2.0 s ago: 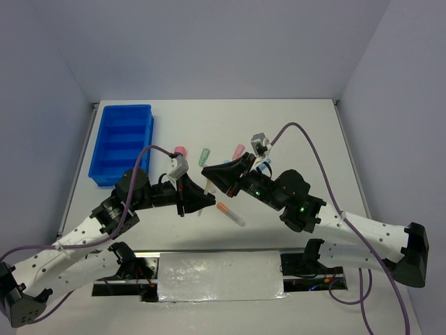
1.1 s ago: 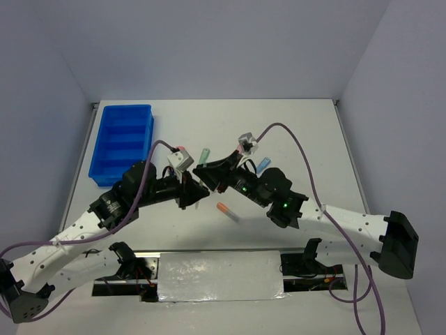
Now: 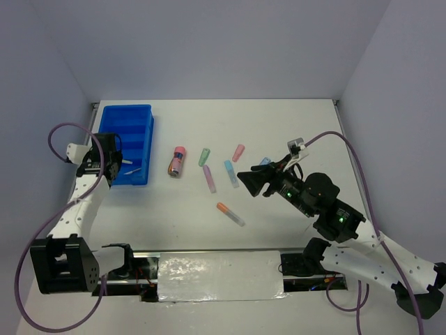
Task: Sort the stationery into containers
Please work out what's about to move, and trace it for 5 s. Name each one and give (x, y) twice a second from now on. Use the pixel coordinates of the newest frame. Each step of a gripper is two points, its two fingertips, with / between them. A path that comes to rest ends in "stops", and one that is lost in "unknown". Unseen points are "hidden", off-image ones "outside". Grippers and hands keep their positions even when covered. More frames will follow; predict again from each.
thin yellow pen: (117, 160) (125, 167) (125, 167) (125, 167) hidden hidden (125, 167) stops
pink-capped clear tube: (177, 161) (177, 161) (177, 161) (177, 161) (177, 161) (177, 161) (171, 147) (121, 146) (120, 145) (119, 143) (123, 152)
robot's left gripper: (114, 160)/(114, 157) (117, 166)/(118, 160) (117, 167)/(121, 147) (165, 115)/(186, 110) (175, 157)/(194, 160) (169, 163)/(186, 164) (168, 150)/(180, 147) (120, 151)/(123, 138) (116, 146)/(117, 134) (119, 147)/(120, 135) (119, 149)/(120, 131)
robot's right gripper: (238, 172)/(252, 167) (235, 177)/(248, 171) (233, 178)/(247, 172) (234, 183)/(250, 176) (240, 192)/(255, 183) (237, 197)/(252, 186) (234, 196)/(249, 186) (229, 201)/(243, 191) (225, 202)/(239, 192) stops

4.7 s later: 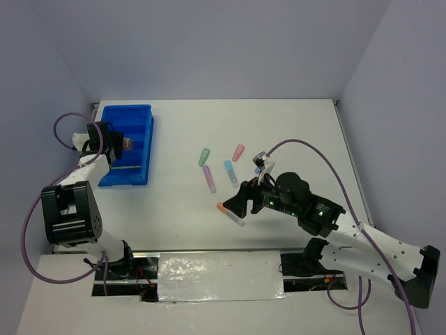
pink-capped clear tube: (118, 143) (123, 153) stops
small green correction tape: (204, 156) (204, 156) (204, 156) (204, 156) (204, 156) (211, 150) (212, 150) (212, 150) (212, 150) (196, 142) (156, 121)
robot's left gripper: (119, 148)/(120, 135) (118, 146)/(119, 128) (147, 106)/(166, 94) (196, 152)/(216, 155) (193, 158)/(209, 161) (200, 149)/(200, 149) (196, 141)/(207, 141) (208, 144)/(218, 146) (208, 150)/(214, 151) (204, 149)/(210, 149) (155, 118)/(159, 114)
robot's right gripper: (224, 203)/(237, 193) (224, 203)/(237, 193) (229, 200)/(244, 190) (235, 201)/(250, 192) (234, 204)/(249, 194) stops

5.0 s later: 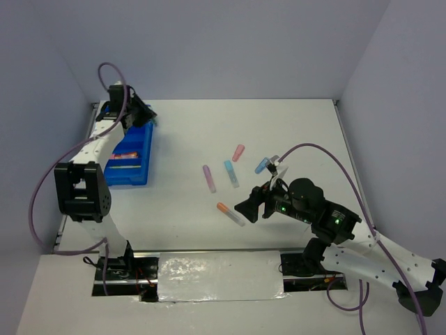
small green correction tape: (152, 119) (125, 129) (121, 134) (122, 138) hidden hidden hidden (122, 138) (122, 138) (122, 138) hidden
small blue correction tape: (263, 165) (263, 165) (263, 165) (263, 165) (263, 165) (262, 166) (260, 170) (250, 176) (218, 175) (209, 177) (175, 153)
robot's left gripper: (150, 119)/(155, 115) (120, 130)/(123, 125) (114, 136)/(118, 128) (112, 135)/(121, 117) (131, 127)/(153, 117) (136, 173)/(159, 171) (138, 172)/(161, 170) (172, 178)/(187, 174) (203, 170)/(217, 167) (209, 167)/(214, 166) (186, 148)/(188, 147)
robot's right gripper: (235, 206)/(250, 195) (235, 208)/(249, 197) (232, 209)/(247, 199) (235, 199)/(252, 193) (259, 167)/(280, 174) (256, 163)/(273, 169) (261, 169)/(266, 170) (251, 181)/(256, 181) (215, 182)/(220, 180) (208, 181)/(212, 178) (205, 178)/(222, 172)

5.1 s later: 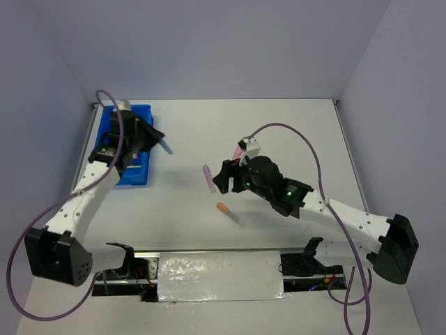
small blue correction tape: (165, 146) (140, 137) (131, 134) (135, 136) stops
small pink correction tape: (238, 153) (238, 153) (238, 153) (238, 153) (238, 153) (238, 153) (238, 153) (240, 150) (173, 139) (124, 131) (130, 136)
robot's left gripper: (161, 137)/(163, 135) (124, 132)/(125, 130) (117, 135)/(119, 127) (117, 113)/(128, 94) (225, 115)/(246, 120) (227, 143)/(245, 152) (234, 151)/(243, 156) (239, 152)/(244, 155) (166, 96)/(171, 93) (116, 128)/(118, 123) (119, 135)/(122, 120)
robot's right gripper: (214, 178)/(231, 173) (224, 186)/(241, 181) (221, 190)/(237, 184) (224, 183)/(242, 180) (264, 175)/(282, 179) (258, 189)/(278, 189) (258, 191)/(278, 190) (258, 190)/(278, 188) (255, 189)/(275, 187) (241, 193)/(259, 189) (235, 197)/(252, 192)

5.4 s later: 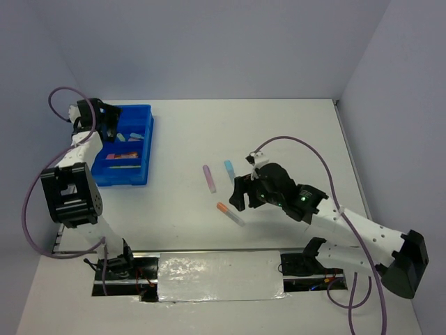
orange-capped highlighter: (231, 214) (231, 214) hidden (210, 183) (213, 178) (177, 145) (126, 107) (123, 107) (131, 119) stops
robot's left gripper: (116, 131)/(120, 111) (134, 140)/(148, 126) (156, 154)/(170, 145) (210, 157)/(216, 167) (219, 167)/(220, 170) (185, 113)/(190, 112) (118, 112)/(119, 107) (112, 105)/(113, 100) (113, 118)/(117, 99) (117, 103)/(128, 84) (125, 150)/(141, 136)
robot's right gripper: (230, 200)/(248, 193) (229, 222)/(240, 214) (224, 215)/(226, 214) (210, 189)/(211, 187) (212, 186)/(214, 184) (244, 161)/(263, 156) (246, 171)/(266, 170) (242, 172)/(261, 171) (235, 167)/(255, 165) (226, 162)/(244, 160) (226, 181)/(235, 178)

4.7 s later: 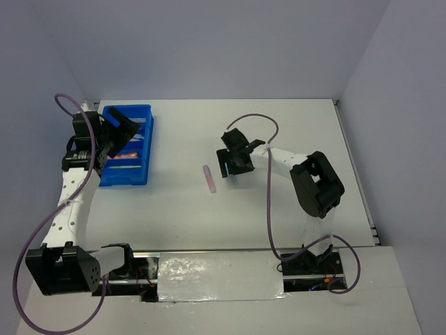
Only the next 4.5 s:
blue highlighter: (231, 174) hidden (223, 161) (212, 160) (187, 145) (129, 119) (123, 111) (131, 118) stops
purple-pink highlighter: (209, 179) (209, 179) (209, 179) (209, 179) (209, 179) (209, 179) (209, 179) (209, 179) (208, 175) (207, 164)
robot's left gripper: (124, 141)/(139, 125) (132, 151)/(149, 138) (195, 155)/(209, 151) (213, 153)/(216, 152) (159, 128)/(162, 125) (118, 118)/(118, 114) (113, 113)/(113, 102) (113, 104)/(115, 83) (127, 124)/(137, 109) (181, 148)/(192, 143)
robot's right gripper: (225, 176)/(241, 172) (231, 179)/(232, 179) (222, 168)/(227, 167) (213, 169)/(218, 167) (229, 158)/(243, 158) (230, 168)/(244, 167) (226, 174)/(239, 173) (200, 164)/(214, 161) (211, 183)/(213, 182) (210, 175)/(212, 175)

